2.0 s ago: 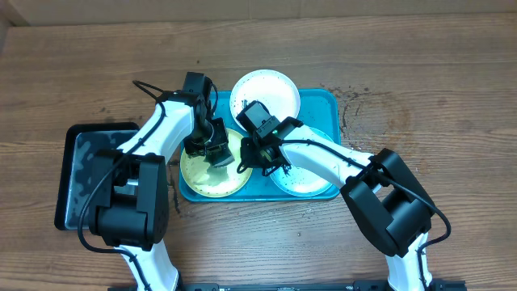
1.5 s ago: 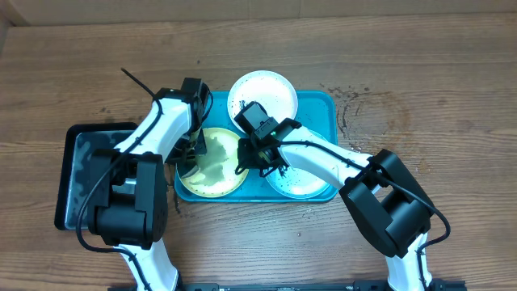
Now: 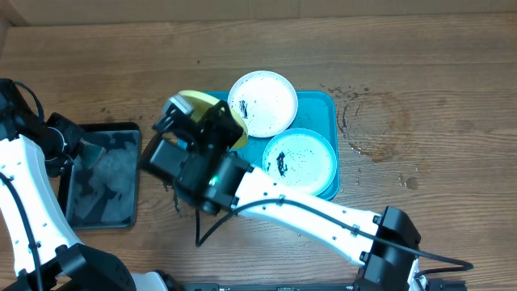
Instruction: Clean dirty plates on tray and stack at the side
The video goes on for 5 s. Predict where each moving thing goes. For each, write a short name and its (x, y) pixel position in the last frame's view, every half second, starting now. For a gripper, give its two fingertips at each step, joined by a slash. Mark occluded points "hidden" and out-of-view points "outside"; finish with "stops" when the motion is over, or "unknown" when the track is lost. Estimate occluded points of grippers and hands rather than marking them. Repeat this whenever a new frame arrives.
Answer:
yellow plate: (210, 120) (212, 120) (248, 115) (331, 108) (389, 113) (394, 120) stops
white plate: (263, 103) (263, 103) (263, 103) (263, 103) (263, 103) (263, 103) (263, 103) (263, 103) (263, 103) (263, 103) (236, 124)
green sponge: (90, 154) (90, 154) (90, 154) (92, 152) (93, 151) (95, 148) (104, 141) (123, 133) (123, 133) (123, 133) (147, 132)
left gripper: (83, 158)/(89, 145) (83, 158)/(89, 145) (83, 158)/(89, 145) (84, 156)/(90, 144) (85, 155)/(91, 143) (86, 152)/(93, 139) (96, 147)/(103, 133) (115, 139)/(124, 125) (115, 139)/(124, 125) (115, 139)/(124, 125) (140, 137)/(148, 124)
right gripper: (218, 110)/(225, 118) (217, 108)/(224, 117) (269, 105)/(275, 111) (362, 105)/(367, 112) (420, 116)/(424, 122) (402, 105)/(414, 117) (351, 89)/(367, 107) (284, 91)/(286, 113) (283, 100)/(285, 116) (287, 107)/(289, 114) (264, 125)/(268, 131)

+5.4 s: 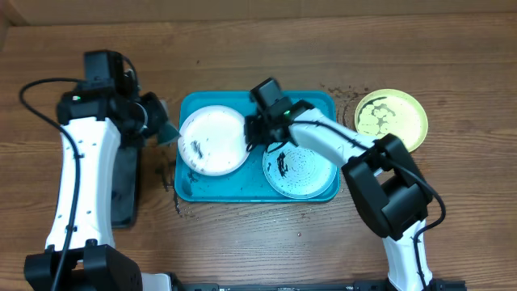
white plate: (214, 141) (216, 152) (220, 150) (221, 150) (220, 151) (220, 152) (220, 152) (222, 133) (225, 113) (229, 100) (231, 100)
green sponge: (166, 132) (191, 147) (209, 152) (209, 159) (207, 160) (204, 156) (194, 156) (131, 153) (82, 153) (87, 162) (88, 160)
left gripper: (160, 136)/(168, 123) (184, 150)/(192, 139) (203, 156)/(211, 145) (203, 162)/(213, 152) (200, 160)/(212, 153) (196, 155)/(209, 149) (187, 155)/(200, 150) (125, 154)/(136, 145) (76, 155)/(85, 144) (79, 164)/(88, 153) (80, 163)/(89, 151)
right gripper: (246, 139)/(250, 145) (243, 149)/(247, 154) (244, 148)/(249, 154) (245, 148)/(250, 154) (245, 149)/(250, 154) (245, 149)/(250, 154) (245, 149)/(250, 154) (244, 130)/(250, 136) (243, 110)/(250, 115) (240, 88)/(248, 95) (239, 85)/(246, 93)

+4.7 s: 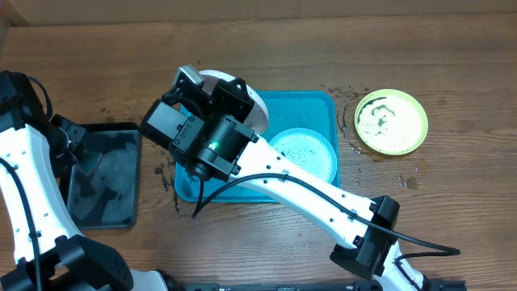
white plate: (229, 103) (232, 98) (227, 107) (251, 112) (324, 112) (397, 112) (391, 120) stops
light blue plate: (300, 163) (300, 163) (300, 163) (300, 163) (300, 163) (300, 163) (300, 163) (300, 163) (299, 163) (292, 164) (283, 163)
green sponge: (87, 162) (89, 159) (89, 159) (89, 159) (89, 158) (89, 158) (90, 155) (99, 154) stops
left gripper: (79, 164)/(88, 153) (81, 162)/(89, 150) (81, 162)/(89, 150) (81, 162)/(89, 150) (81, 162)/(89, 149) (81, 161)/(89, 149) (82, 159)/(90, 146) (90, 158)/(97, 145) stops
right gripper: (238, 88)/(245, 96) (240, 82)/(246, 91) (242, 98)/(249, 106) (271, 109)/(278, 115) (351, 114)/(357, 120) (431, 119)/(435, 124) (390, 113)/(422, 134) (321, 133)/(337, 140) (318, 148)/(335, 149) (314, 157)/(325, 159) (308, 157)/(318, 161)

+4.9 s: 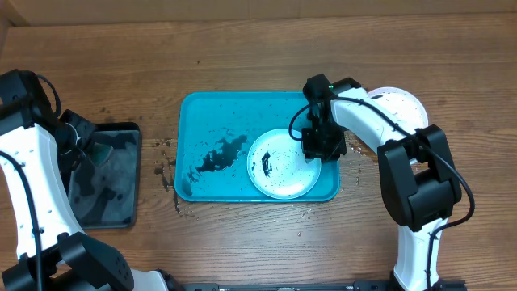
light blue plate: (284, 163) (282, 162) (256, 145) (245, 150) (240, 152) (239, 152) (239, 152) (239, 152) (238, 153) (245, 141) (252, 125)
green sponge: (99, 154) (105, 147) (169, 130) (218, 145) (229, 154) (215, 158) (225, 154) (225, 152) (192, 139) (131, 135) (97, 142)
left gripper: (90, 158)/(97, 145) (95, 152)/(103, 138) (162, 134)/(170, 121) (210, 145)/(223, 139) (222, 152)/(236, 149) (208, 156)/(223, 154) (218, 151)/(232, 149) (218, 148)/(233, 147) (184, 137)/(198, 134) (122, 136)/(134, 127) (88, 143)/(98, 132)
right gripper: (309, 158)/(318, 161) (308, 157)/(317, 161) (284, 146)/(291, 151) (272, 147)/(278, 153) (267, 148)/(273, 154) (267, 148)/(272, 154) (266, 148)/(272, 154) (266, 148)/(271, 154) (265, 148)/(271, 154) (269, 138)/(275, 144) (269, 122)/(276, 128)

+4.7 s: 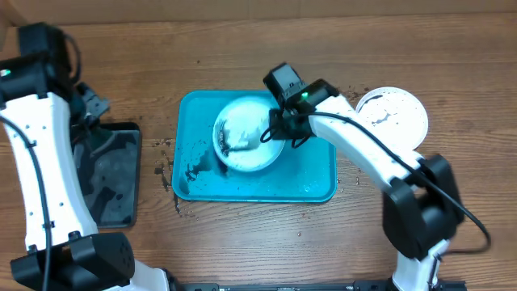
light blue plate: (250, 133) (253, 120) (256, 106) (270, 95) (326, 100) (382, 104) (400, 110) (394, 116) (391, 120) stops
green sponge: (99, 140) (97, 143) (95, 146) (93, 148) (93, 148) (93, 147) (95, 150) (99, 156) (103, 167) (107, 172) (105, 169)
left gripper: (89, 141)/(99, 130) (87, 145)/(97, 133) (85, 148)/(94, 136) (83, 150)/(92, 138) (83, 150)/(92, 138) (83, 150)/(92, 138) (86, 153)/(95, 141) (90, 159)/(99, 147) (94, 168)/(103, 158) (95, 173)/(105, 163) (85, 152)/(104, 136)
right gripper: (271, 132)/(279, 137) (268, 115)/(274, 122) (264, 98)/(269, 107) (275, 87)/(279, 97) (343, 99)/(347, 108) (411, 111)/(415, 118) (408, 120)/(416, 127) (357, 129)/(372, 135) (308, 140)/(327, 146) (307, 134)/(327, 146) (334, 145)/(355, 174)

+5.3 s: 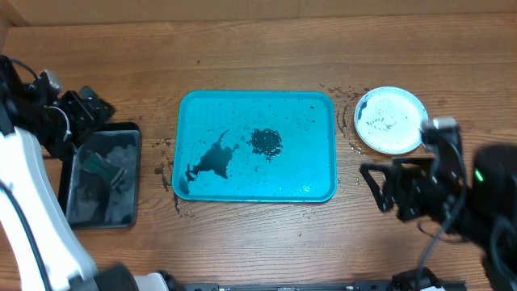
left gripper: (87, 128)/(111, 109) (178, 192)/(184, 150) (176, 207)/(182, 158) (175, 213)/(182, 162) (175, 213)/(182, 162) (175, 213)/(182, 162) (175, 213)/(182, 162) (175, 213)/(182, 162) (175, 213)/(182, 162) (175, 221)/(181, 171) (187, 217)/(193, 173)
right gripper: (362, 167)/(383, 210) (379, 188)/(393, 239) (379, 188)/(393, 239) (379, 184)/(401, 222) (379, 178)/(413, 193) (379, 171)/(425, 164) (372, 165)/(416, 154) (376, 164)/(421, 158) (379, 162)/(424, 161) stops

